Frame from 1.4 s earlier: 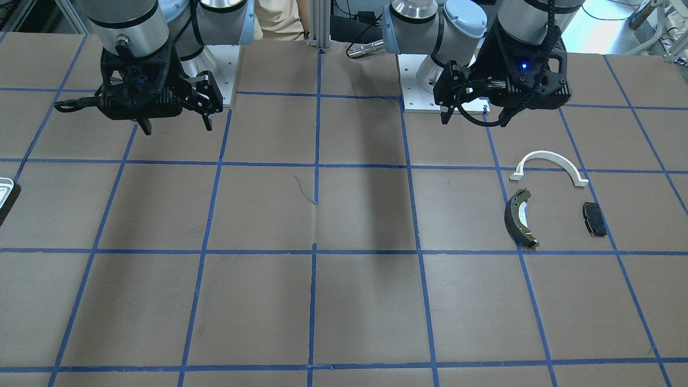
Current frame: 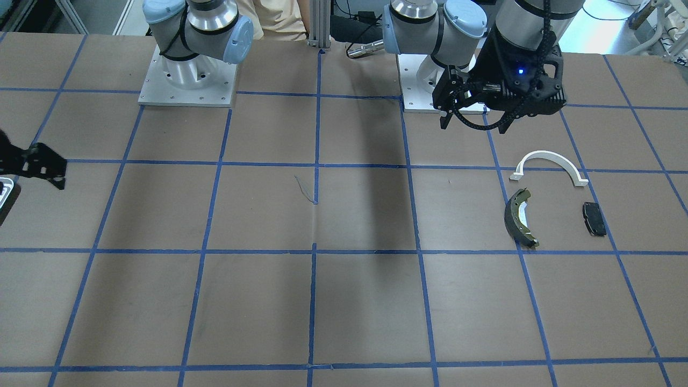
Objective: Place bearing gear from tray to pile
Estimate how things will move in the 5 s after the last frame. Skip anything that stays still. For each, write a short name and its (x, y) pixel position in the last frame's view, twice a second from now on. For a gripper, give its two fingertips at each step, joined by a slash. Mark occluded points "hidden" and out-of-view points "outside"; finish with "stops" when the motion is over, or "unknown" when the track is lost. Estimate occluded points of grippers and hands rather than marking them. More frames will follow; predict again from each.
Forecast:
robot's right gripper: (67, 186)/(10, 190) outside outside outside outside outside outside (1, 239)/outside (153, 231)/(142, 233) (293, 205)/(283, 206) (337, 197)/(328, 197)

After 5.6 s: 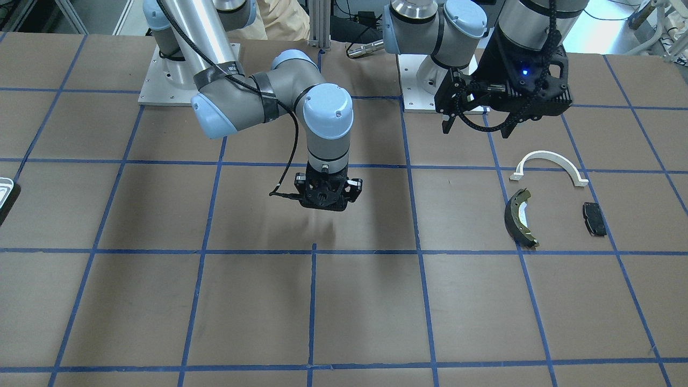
robot's left gripper: (499, 136)/(446, 131) (461, 166)/(412, 163) (395, 185)/(355, 186) (373, 197)/(338, 199) (362, 195)/(327, 195) (360, 195)/(326, 196) (357, 198)/(328, 199) (347, 202)/(336, 202) (353, 209)/(344, 210) (420, 222)/(411, 222) (507, 216)/(498, 215)
robot's right gripper: (331, 210)/(302, 206) (229, 228)/(183, 227) (68, 224)/(16, 230) outside outside outside outside outside outside outside (7, 241)/outside

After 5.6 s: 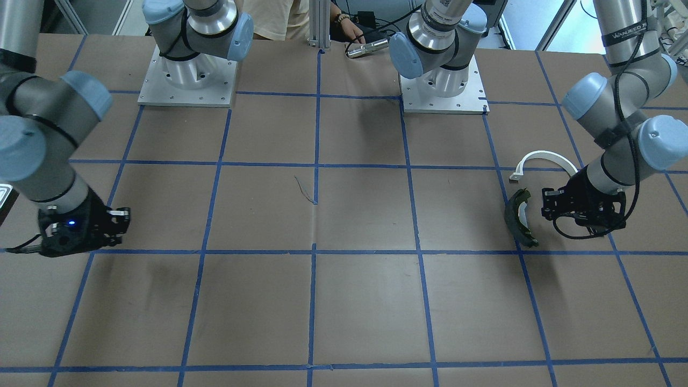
robot's left gripper: (555, 216)/(546, 215) (562, 217)/(543, 214) (559, 216)/(523, 210) (522, 212)/(483, 209) (442, 208)/(402, 207) (367, 204)/(330, 206) (355, 202)/(320, 203) (349, 205)/(326, 206) (345, 210)/(336, 210) (404, 212)/(394, 212) (521, 202)/(511, 201)
robot's right gripper: (156, 239)/(144, 241) (278, 216)/(268, 216) (338, 205)/(328, 204) (328, 217)/(304, 214) (257, 213)/(212, 211) (226, 171)/(173, 169) (206, 159)/(151, 160) (197, 145)/(140, 141) (193, 150)/(136, 148) (203, 171)/(147, 171) (201, 164)/(146, 162)

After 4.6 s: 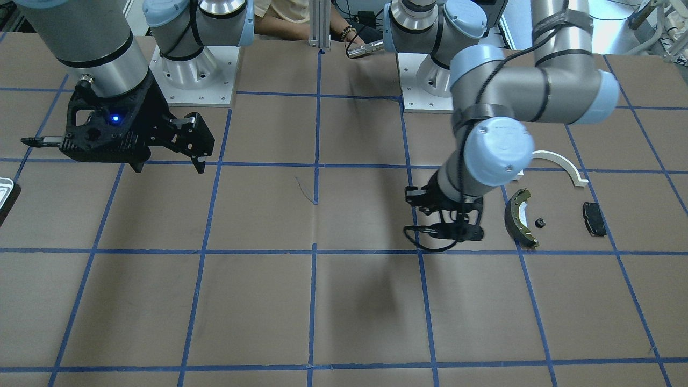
robot's left gripper: (432, 208)/(421, 207) (549, 201)/(538, 200) (576, 207)/(566, 205) (567, 208)/(558, 207) (576, 209)/(553, 206) (588, 201)/(550, 195) (591, 151)/(548, 145) (554, 117)/(506, 109) (487, 113)/(438, 113) (490, 140)/(439, 139) (491, 135)/(440, 134)

